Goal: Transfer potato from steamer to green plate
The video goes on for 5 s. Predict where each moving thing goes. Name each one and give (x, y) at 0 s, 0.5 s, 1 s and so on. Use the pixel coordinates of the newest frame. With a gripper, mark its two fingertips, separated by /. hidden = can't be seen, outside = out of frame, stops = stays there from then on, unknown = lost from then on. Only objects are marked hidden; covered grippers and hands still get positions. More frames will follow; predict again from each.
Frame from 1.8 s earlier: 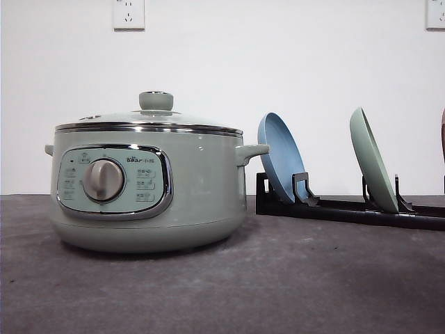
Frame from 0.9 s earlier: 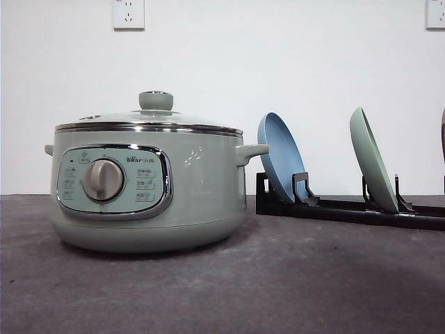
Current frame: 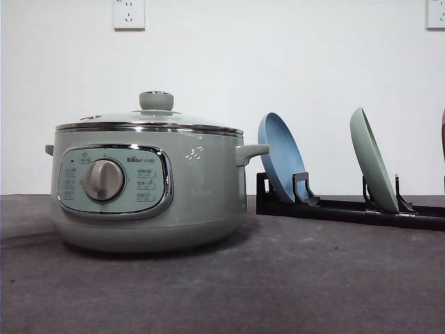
green plate: (373, 161) (373, 161) (373, 161) (373, 161) (373, 161) (373, 161) (373, 161) (373, 161) (373, 162) (369, 140) (387, 67)
right gripper: outside outside outside outside outside outside outside (329, 95)/(376, 114) (344, 111)/(366, 115) (346, 95)/(356, 93) outside

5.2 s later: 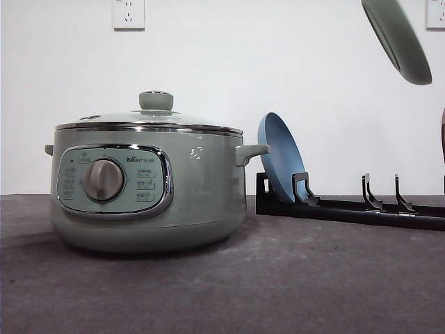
green plate: (397, 36) (430, 11) (426, 84) (413, 181) (401, 223) (390, 251) (381, 273) stops
right gripper: outside outside outside (362, 189)/(372, 182) (339, 137)/(366, 148) (310, 72)/(359, 104) (286, 20)/(353, 70) outside outside outside outside

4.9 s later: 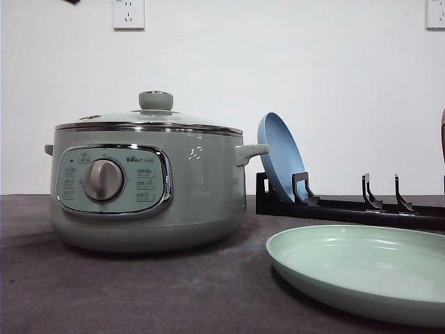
glass steamer lid: (150, 117) (150, 117) (150, 117) (150, 117) (150, 117) (150, 117) (136, 77) (120, 40) (86, 25) (45, 28) (6, 35)
left gripper: (75, 3)/(125, 0) (98, 57)/(147, 33) (131, 99)/(178, 85) (139, 107)/(181, 96) (141, 108)/(170, 105) (142, 109)/(170, 105) (125, 61)/(157, 59) (111, 21)/(145, 19) outside outside (0, 10)/(14, 10)

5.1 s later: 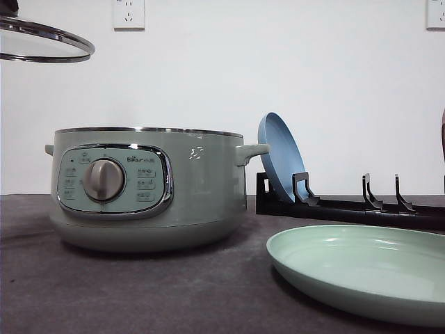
orange-brown potato: hidden hidden hidden hidden hidden hidden hidden (204, 104) (297, 115) (391, 126) (402, 199)
right gripper: outside (237, 12)/(282, 40) (138, 73)/(190, 101) (117, 144)/(163, 145) (121, 170)/(165, 170) (129, 186)/(163, 183) (143, 153)/(166, 148) (186, 107)/(216, 102) (274, 119)/(312, 113) (362, 132)/(408, 124) (373, 202)/(421, 197)

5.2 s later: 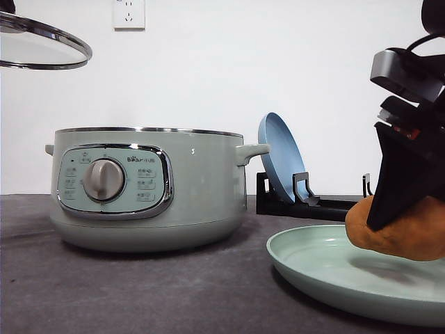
glass steamer lid: (3, 38) (3, 38) (3, 38) (4, 38) (19, 35) (43, 39) (79, 56) (114, 73) (139, 89) (145, 100) (150, 111)
orange-brown potato: (402, 227) (398, 238) (393, 250) stops
left gripper: (0, 9)/(12, 11) (0, 9)/(12, 11) (0, 9)/(12, 11) (0, 9)/(14, 11) (9, 5)/(32, 8) (30, 8)/(61, 12) (67, 26)/(99, 30) (104, 45)/(136, 49) (131, 63)/(163, 66) (137, 80)/(167, 81) (142, 97)/(171, 95)
right gripper: (372, 229)/(421, 224) (368, 241)/(419, 235) (357, 235)/(418, 236) (353, 64)/(415, 99) outside outside outside outside outside outside outside

